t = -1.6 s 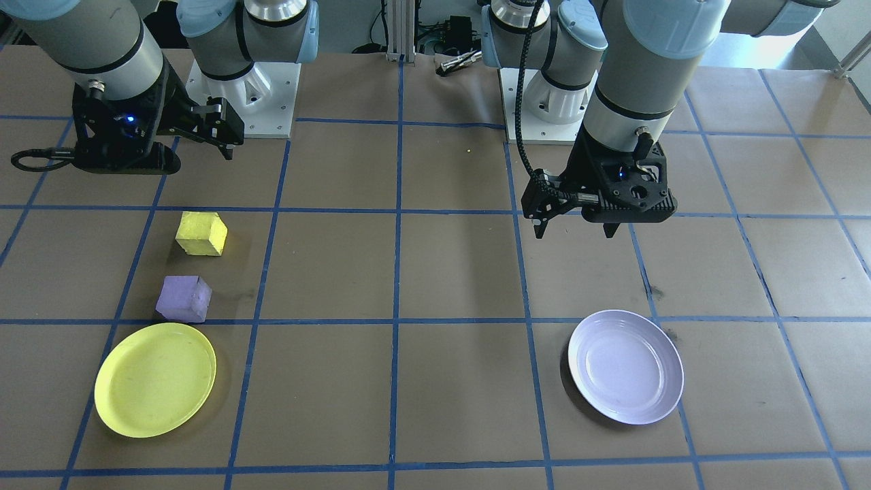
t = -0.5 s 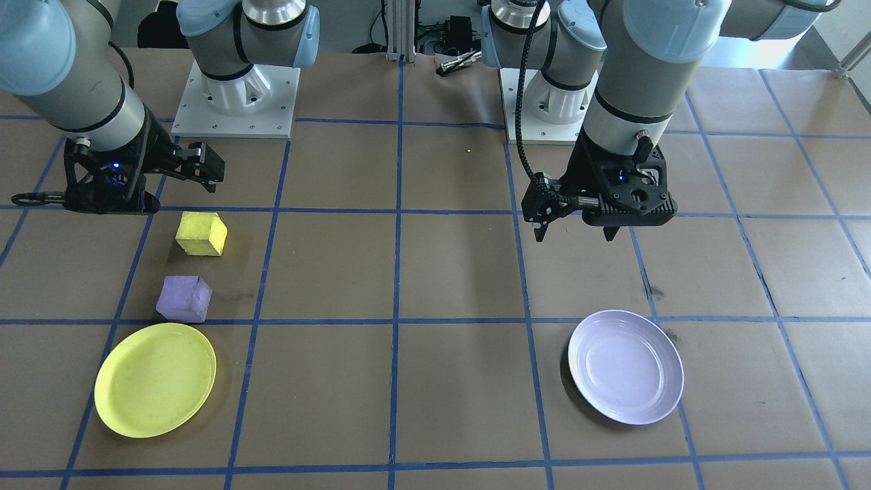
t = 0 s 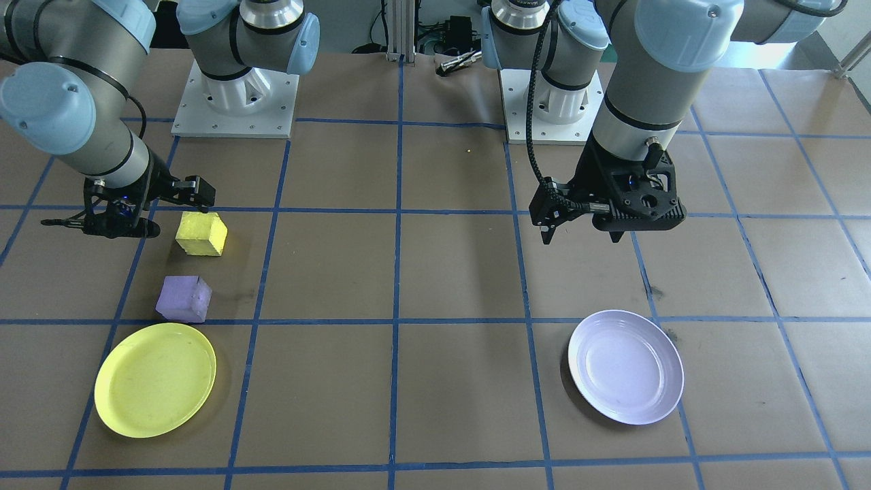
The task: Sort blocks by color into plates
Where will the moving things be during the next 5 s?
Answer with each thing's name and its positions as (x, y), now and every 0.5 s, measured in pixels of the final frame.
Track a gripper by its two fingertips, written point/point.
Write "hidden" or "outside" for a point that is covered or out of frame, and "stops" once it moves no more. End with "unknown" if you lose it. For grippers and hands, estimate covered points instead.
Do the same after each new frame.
yellow block: (201, 233) (201, 233) (201, 233) (203, 235) (198, 238) (174, 259) (154, 322) (143, 365) (147, 373) (150, 380) (150, 380)
robot's right gripper: (206, 208)/(150, 206) (221, 220)/(171, 216) (227, 230)/(179, 225) (217, 227)/(203, 226) (210, 234)/(198, 233) (177, 232)/(159, 230) (139, 300)/(116, 298) (172, 365)/(121, 362) (173, 364)/(115, 361) (183, 327)/(126, 324) (205, 310)/(155, 308)

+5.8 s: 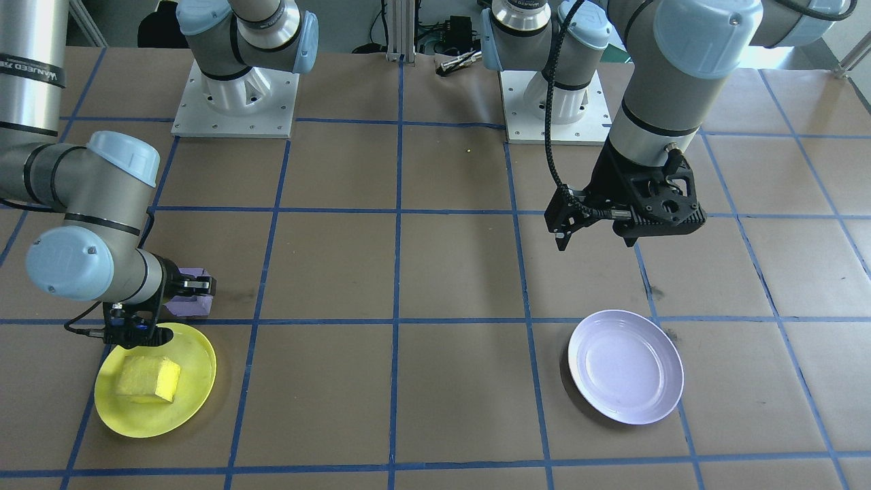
purple block: (186, 293) (277, 280) (367, 268) (454, 257) (461, 271) (467, 280) stops
robot's left gripper: (625, 243)/(562, 247) (626, 244)/(563, 248) (625, 244)/(562, 248) (625, 244)/(562, 248) (626, 242)/(563, 247) (613, 247)/(552, 252) (545, 251)/(486, 252) (504, 255)/(452, 253) (497, 267)/(447, 266) (491, 278)/(448, 277) (468, 282)/(468, 282)
robot's right gripper: (205, 291)/(181, 290) (294, 262)/(265, 261) (430, 252)/(399, 251) (482, 253)/(432, 253) (481, 255)/(431, 254) (420, 273)/(365, 266) (292, 239)/(231, 224) (261, 200)/(196, 185) stops

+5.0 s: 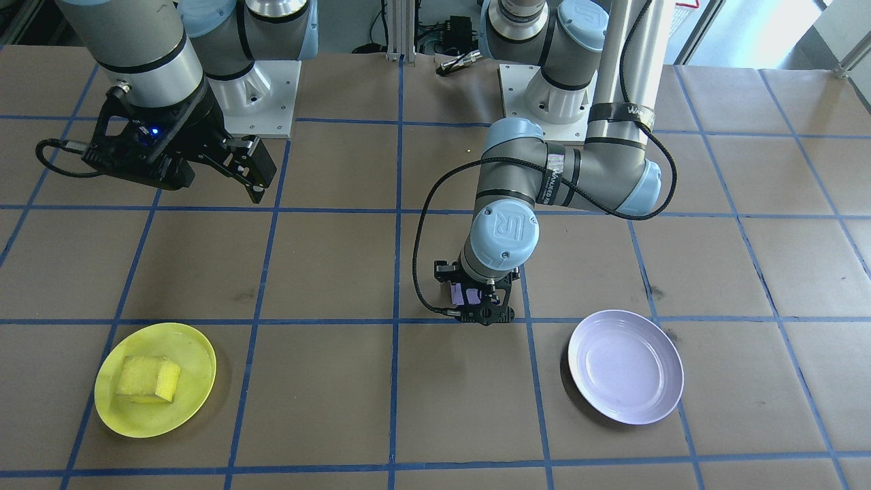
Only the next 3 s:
purple block: (468, 287) (507, 298) (557, 316) (614, 343) (617, 349) (621, 354) (622, 355)
robot's left gripper: (468, 283)/(468, 283) (478, 279)/(478, 279) (560, 312)/(560, 312) (628, 341)/(628, 341) (674, 352)/(621, 344) (678, 337)/(625, 331) (663, 305)/(604, 302)

